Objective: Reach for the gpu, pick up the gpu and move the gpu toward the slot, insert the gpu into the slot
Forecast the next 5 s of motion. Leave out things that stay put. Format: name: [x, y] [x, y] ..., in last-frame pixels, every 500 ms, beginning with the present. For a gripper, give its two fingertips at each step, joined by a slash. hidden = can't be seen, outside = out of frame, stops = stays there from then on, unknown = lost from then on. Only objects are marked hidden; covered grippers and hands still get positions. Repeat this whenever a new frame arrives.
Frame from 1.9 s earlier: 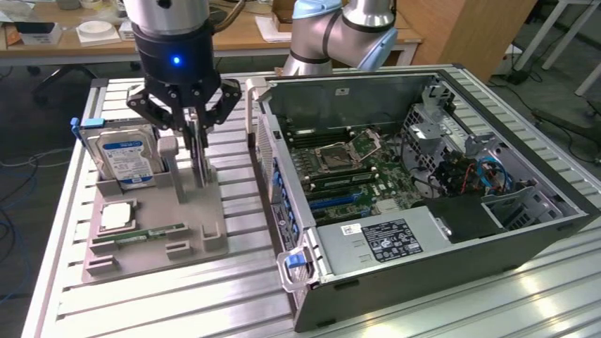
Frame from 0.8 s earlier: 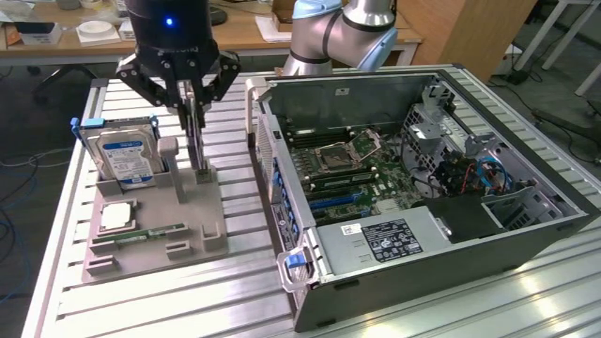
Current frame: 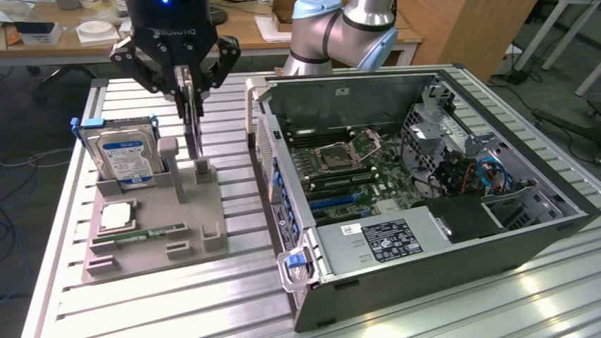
graphics card: [190, 113] [189, 109] [193, 106] [203, 105] [213, 103] [223, 102] [241, 102] [260, 101] [278, 100] [295, 99] [311, 99]
gripper: [198, 115]/[185, 117] [197, 109]/[183, 111] [197, 112]/[183, 114] [198, 112]/[184, 113] [211, 110]/[197, 112] [228, 109]/[215, 110] [246, 107]/[233, 108] [263, 106]/[250, 107] [279, 104]/[267, 106] [295, 103]/[283, 104] [310, 102]/[298, 103]

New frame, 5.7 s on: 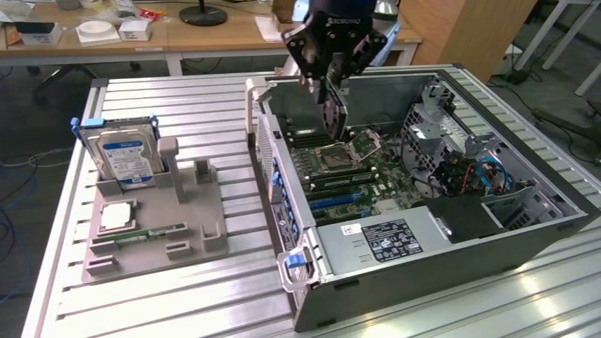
graphics card: [332, 99] [347, 98] [360, 97] [373, 97] [386, 96] [398, 96] [410, 95] [414, 95] stops
gripper: [329, 101]/[318, 102] [344, 100]/[333, 101] [358, 98]/[348, 99] [371, 97]/[361, 98] [384, 96]/[374, 97] [397, 95]/[388, 96] [410, 94]/[401, 95] [417, 94]/[408, 95] stops

